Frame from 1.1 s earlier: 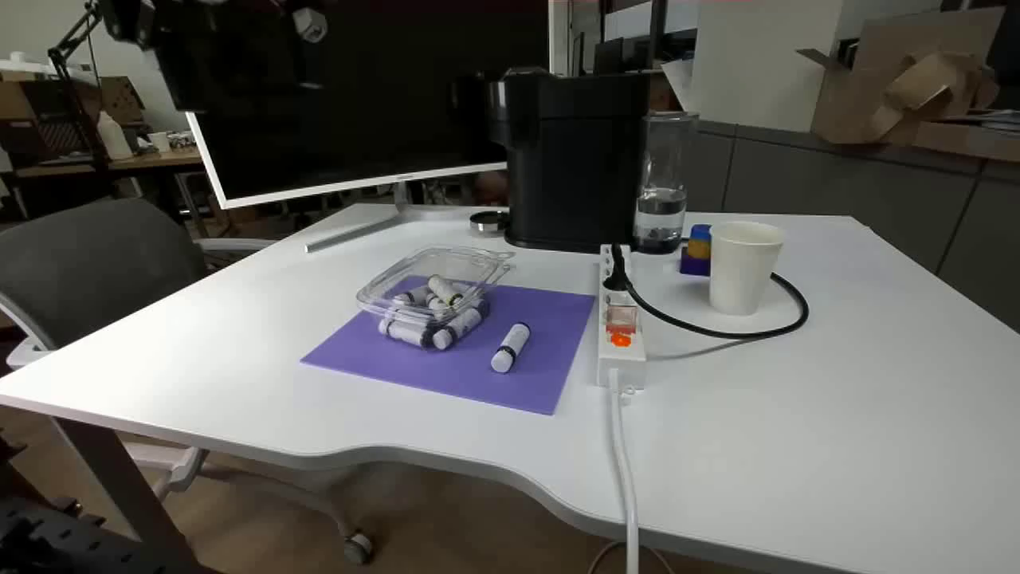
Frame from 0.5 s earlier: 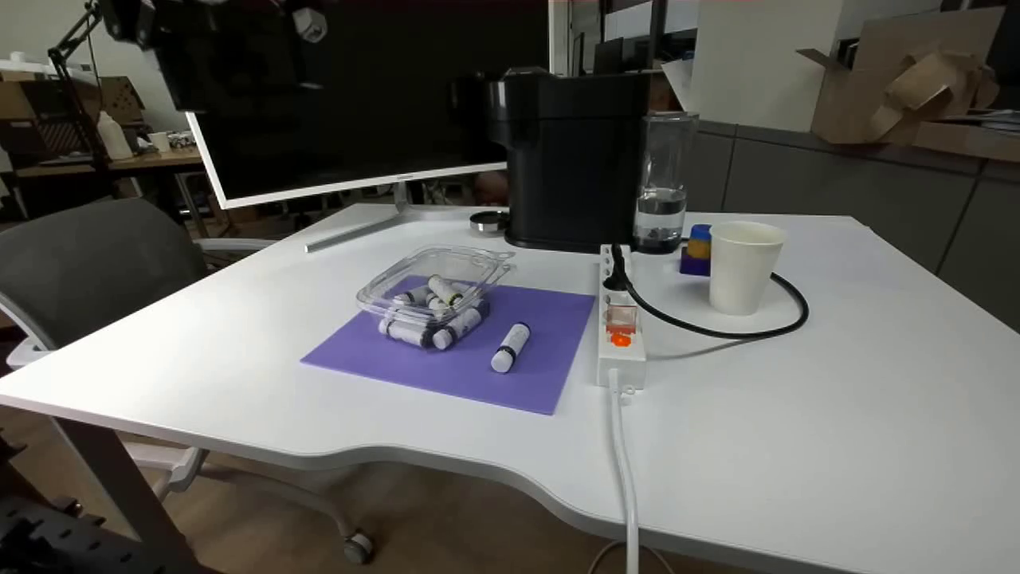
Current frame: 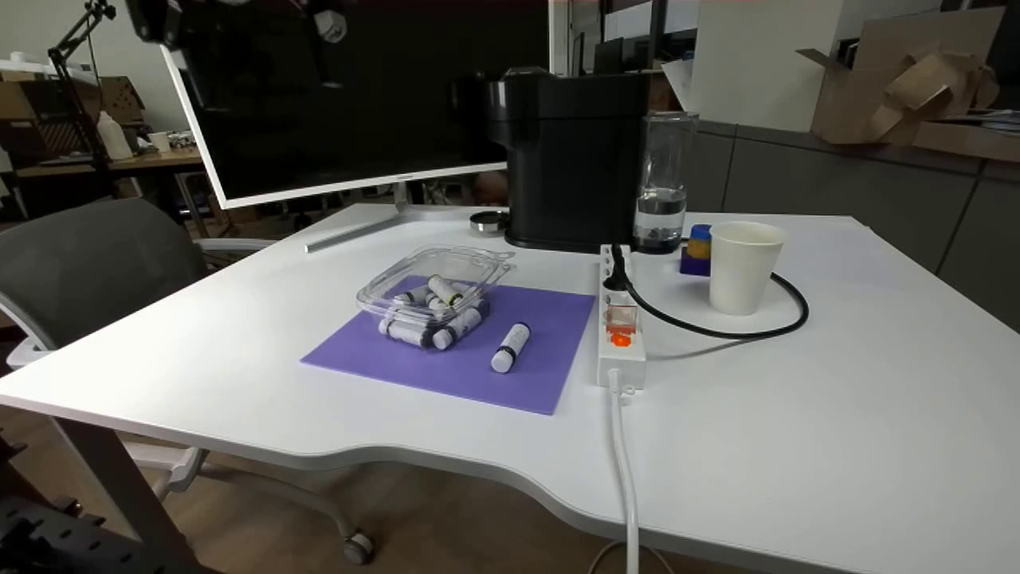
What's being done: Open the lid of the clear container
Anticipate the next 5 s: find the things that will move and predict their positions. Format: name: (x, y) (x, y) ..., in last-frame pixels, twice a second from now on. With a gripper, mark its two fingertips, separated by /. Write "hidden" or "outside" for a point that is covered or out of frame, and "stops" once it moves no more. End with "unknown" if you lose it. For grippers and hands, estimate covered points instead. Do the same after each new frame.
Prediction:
black robot gripper: (217, 107)/(331, 86) (329, 112)/(441, 96) (441, 118)/(550, 107) (458, 131)/(560, 120) (487, 183)/(566, 176) (488, 217)/(557, 214) (475, 241)/(541, 243) (465, 246)/(528, 252) (455, 248)/(516, 258) stops

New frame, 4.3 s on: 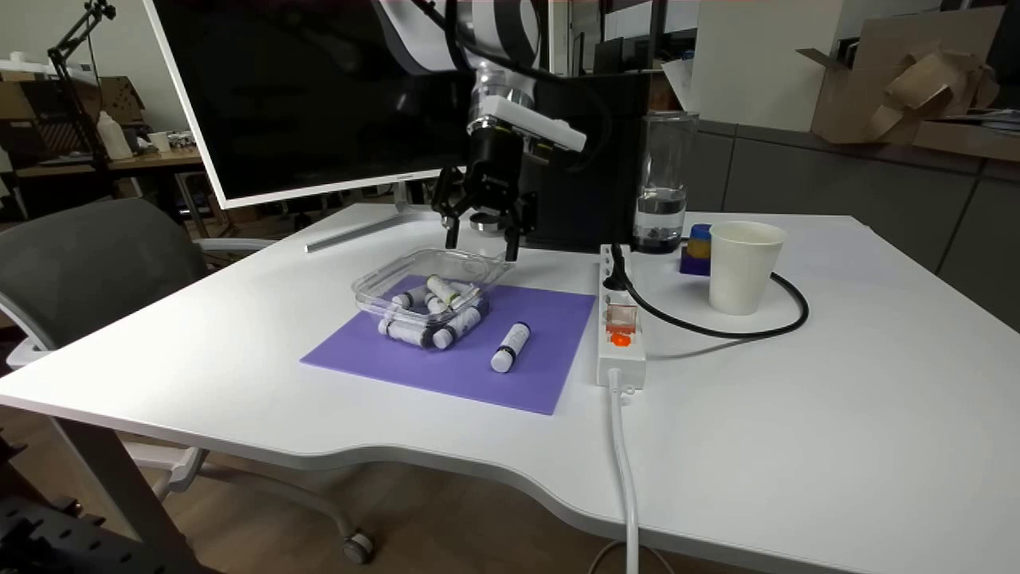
clear plastic lid: (430, 279) (431, 279) (431, 279) (432, 279) (427, 278) (414, 270) (402, 260) (385, 245) (351, 230) (344, 244) (337, 258)
black robot gripper: (449, 249)/(510, 262) (452, 249)/(513, 260) (455, 249)/(516, 259) (456, 249)/(517, 259) (448, 249)/(508, 261) (427, 246)/(488, 262) (406, 236)/(467, 257) (387, 204)/(448, 221) (343, 185)/(408, 214) (343, 174)/(408, 194) (343, 162)/(408, 174)

